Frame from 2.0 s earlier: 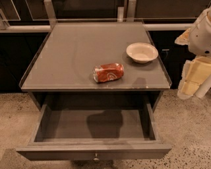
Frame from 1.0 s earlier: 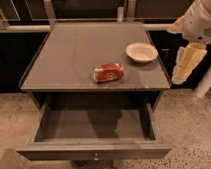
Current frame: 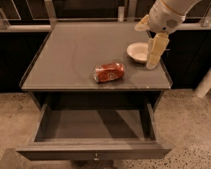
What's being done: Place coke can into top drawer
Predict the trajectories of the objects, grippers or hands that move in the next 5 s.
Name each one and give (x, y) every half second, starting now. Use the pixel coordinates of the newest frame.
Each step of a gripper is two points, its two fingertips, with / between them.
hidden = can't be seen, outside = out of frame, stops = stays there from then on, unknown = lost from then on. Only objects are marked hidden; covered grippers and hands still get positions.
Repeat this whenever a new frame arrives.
robot gripper with yellow fingers: (150, 67)/(135, 28) (140, 66)/(121, 30) (136, 66)/(115, 30) (130, 65)/(111, 30) (123, 64)/(103, 31) (118, 64)/(98, 32) (117, 67)/(100, 34) (114, 77)/(102, 42) (115, 86)/(105, 49) (118, 88)/(107, 52) (118, 87)/(108, 56)

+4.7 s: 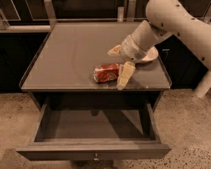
red coke can: (108, 73) (108, 73) (108, 73) (108, 73) (108, 73) (108, 75) (106, 84) (98, 96) (93, 113) (97, 128) (102, 125)
robot gripper with yellow fingers: (120, 88)/(108, 53) (117, 86)/(108, 58) (115, 82)/(109, 62) (113, 80)/(109, 64) (113, 80)/(109, 65) (112, 82)/(109, 66) (109, 92)/(107, 74) (101, 107)/(102, 85) (93, 127)/(98, 102) (95, 142)/(103, 119) (99, 138)/(108, 117)

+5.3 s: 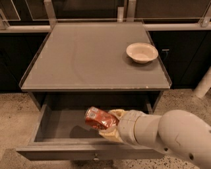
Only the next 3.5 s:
red coke can: (103, 120) (108, 114) (112, 114) (113, 118) (114, 122) stops
robot gripper with yellow fingers: (100, 133)/(109, 113) (104, 126)/(114, 109) (107, 124)/(117, 111) (108, 128)/(119, 115) (109, 131)/(121, 120) (109, 130)/(120, 119) stops

